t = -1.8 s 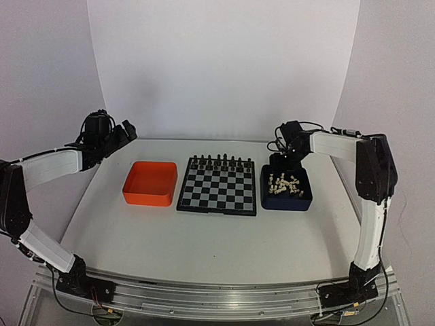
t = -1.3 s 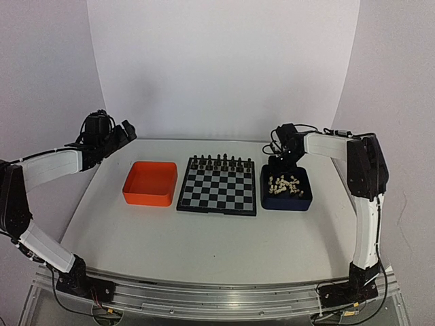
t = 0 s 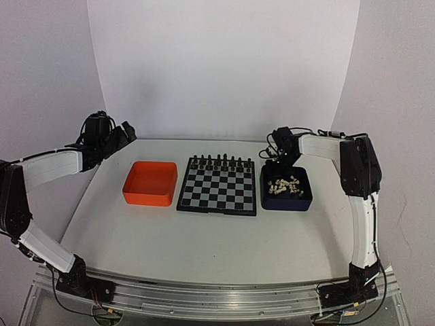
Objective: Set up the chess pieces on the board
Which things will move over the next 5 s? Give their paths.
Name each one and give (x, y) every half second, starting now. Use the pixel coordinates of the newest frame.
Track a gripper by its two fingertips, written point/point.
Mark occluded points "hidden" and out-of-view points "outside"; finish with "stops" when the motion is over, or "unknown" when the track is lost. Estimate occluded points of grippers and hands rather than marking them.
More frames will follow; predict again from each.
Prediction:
white chess rook: (271, 181) (259, 176) (250, 185) (247, 199) (247, 203) stops
robot's left gripper: (113, 144)/(133, 130) (113, 144)/(133, 130) (117, 147)/(137, 134) (119, 149)/(139, 137) (120, 149)/(139, 136) (120, 149)/(139, 136) (120, 149)/(140, 136) (120, 146)/(140, 134) stops
robot's right gripper: (269, 179)/(271, 179) (264, 162)/(265, 162) (248, 184)/(250, 184) (245, 197)/(247, 196) (246, 201)/(248, 200) (246, 202)/(248, 201) (240, 201)/(253, 195) (256, 170)/(274, 169) (266, 179)/(277, 180) (268, 184)/(275, 184) (269, 186)/(274, 187)

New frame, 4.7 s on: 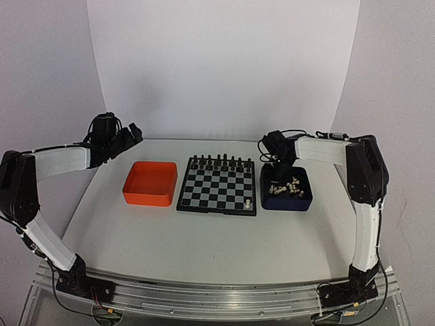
white chess knight: (271, 189) (271, 189) (271, 188) (260, 182) (246, 180) (238, 194) (237, 199) (237, 201) (238, 202) stops
robot's right gripper: (268, 185)/(275, 186) (270, 187)/(273, 187) (271, 187)/(272, 187) (271, 168)/(272, 168) (246, 178)/(247, 178) (238, 194)/(239, 194) (237, 198)/(238, 198) (237, 198)/(238, 198) (239, 199)/(240, 199) (239, 201)/(240, 201) (238, 201)/(243, 201)

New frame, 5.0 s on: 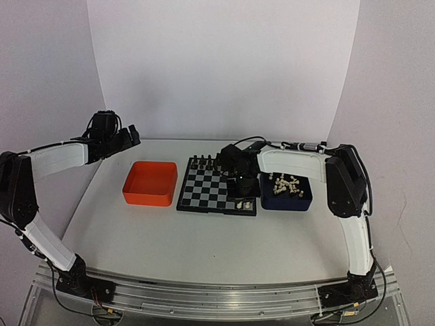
white chess bishop: (271, 175) (271, 175) (271, 175) (271, 175) (271, 175) (271, 175) (271, 175) (271, 175) (271, 175) (272, 170) (243, 177)
robot's left gripper: (116, 145)/(138, 135) (115, 145)/(137, 135) (115, 144)/(137, 134) (116, 140)/(138, 129) stops
robot's right gripper: (238, 201)/(243, 201) (233, 198)/(246, 197) (253, 162)/(274, 164) (268, 173)/(283, 174) (268, 174)/(276, 174) (269, 172)/(275, 172) (270, 173)/(274, 173) (271, 174)/(273, 174) (271, 174)/(273, 174) (272, 167)/(274, 167) (244, 173)/(246, 173)

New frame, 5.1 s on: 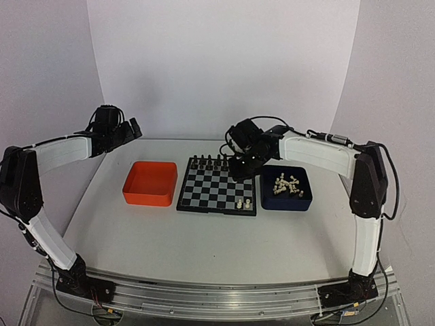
white chess bishop: (236, 179) (228, 194) (228, 200) stops
robot's left gripper: (117, 139)/(138, 128) (116, 142)/(138, 132) (115, 141)/(137, 130) (115, 141)/(137, 130) (115, 141)/(137, 131) (114, 140)/(136, 129) (114, 140)/(136, 129) (114, 141)/(136, 130) (119, 132)/(141, 122) (126, 128)/(147, 117) (127, 126)/(147, 115)
robot's right gripper: (236, 177)/(238, 176) (227, 193)/(229, 192) (228, 199)/(230, 199) (228, 199)/(230, 198) (228, 201)/(230, 201) (228, 202)/(232, 200) (225, 202)/(234, 200) (222, 184)/(240, 180) (262, 155)/(284, 156) (289, 161)/(304, 166) (287, 176)/(296, 177)

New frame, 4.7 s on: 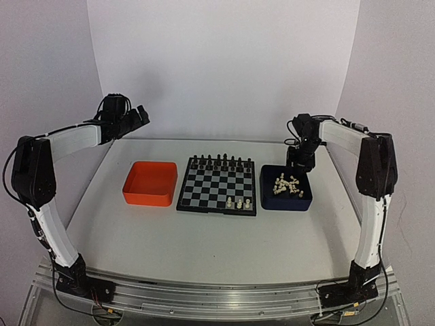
white chess king: (289, 185) (289, 185) (289, 185) (289, 185) (289, 185) (289, 185) (289, 182) (288, 175) (275, 170) (250, 170) (235, 170)
robot's left gripper: (126, 127)/(147, 115) (127, 126)/(147, 115) (127, 136)/(148, 125) (129, 132)/(149, 122) (130, 130)/(150, 120) (130, 130)/(150, 119) (130, 130)/(150, 120) (131, 132)/(151, 122) (164, 127)/(178, 118) (212, 149)/(221, 142) (226, 166)/(233, 160)
robot's right gripper: (287, 169)/(298, 172) (288, 178)/(296, 179) (288, 184)/(294, 185) (287, 184)/(292, 184) (287, 185)/(292, 186) (289, 190)/(293, 191) (290, 190)/(292, 190) (289, 177)/(291, 177) (262, 166)/(263, 165) (236, 165)/(237, 163) (231, 171)/(231, 169)

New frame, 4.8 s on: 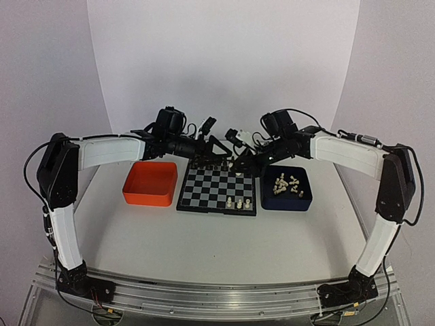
white chess king: (235, 170) (235, 170) (235, 170) (236, 170) (232, 169) (224, 167) (205, 169) (212, 183) (218, 193) (220, 197) (220, 201)
robot's left gripper: (222, 161)/(231, 154) (227, 168)/(234, 162) (230, 168)/(234, 164) (233, 168)/(235, 166) (234, 167)/(236, 165) (222, 162)/(224, 161) (202, 168)/(205, 168) (211, 188)/(214, 189) (216, 191)/(219, 191) (219, 194)/(222, 195) (219, 198)/(222, 199)
robot's right gripper: (231, 169)/(232, 168) (232, 169)/(232, 167) (232, 169)/(233, 167) (233, 170)/(234, 168) (231, 170)/(235, 163) (237, 175)/(249, 156) (265, 164)/(288, 157) (281, 168)/(305, 166) (284, 171)/(308, 168) stops

